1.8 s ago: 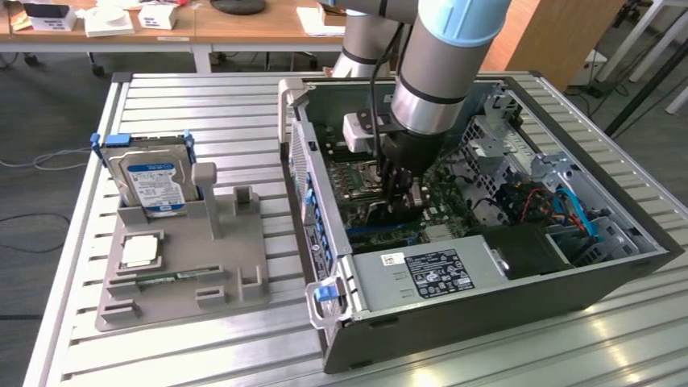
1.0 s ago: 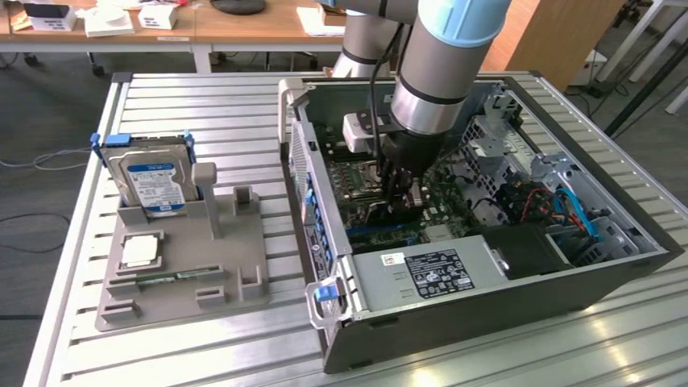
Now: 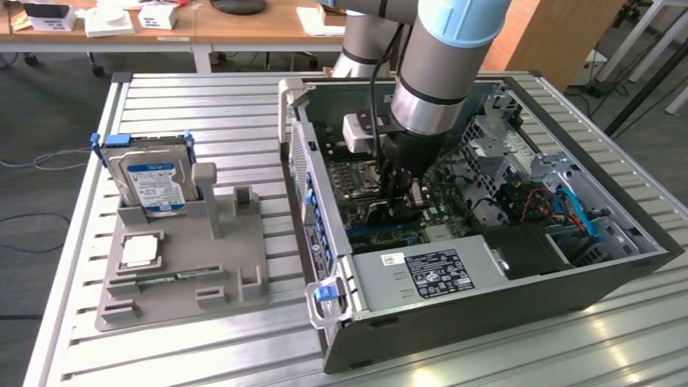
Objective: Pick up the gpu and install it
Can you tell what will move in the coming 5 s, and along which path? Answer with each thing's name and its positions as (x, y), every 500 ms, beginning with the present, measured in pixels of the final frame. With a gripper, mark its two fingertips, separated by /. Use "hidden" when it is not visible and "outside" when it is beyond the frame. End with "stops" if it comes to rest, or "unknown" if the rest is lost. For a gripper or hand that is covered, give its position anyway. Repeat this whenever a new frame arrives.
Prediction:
black two-finger gripper: (392, 216)/(387, 200) (393, 212)/(388, 195) (394, 208)/(388, 191) (395, 204)/(389, 187) (397, 198)/(390, 181) (400, 193)/(392, 175) (403, 185)/(394, 167) (405, 180)/(396, 162) stops

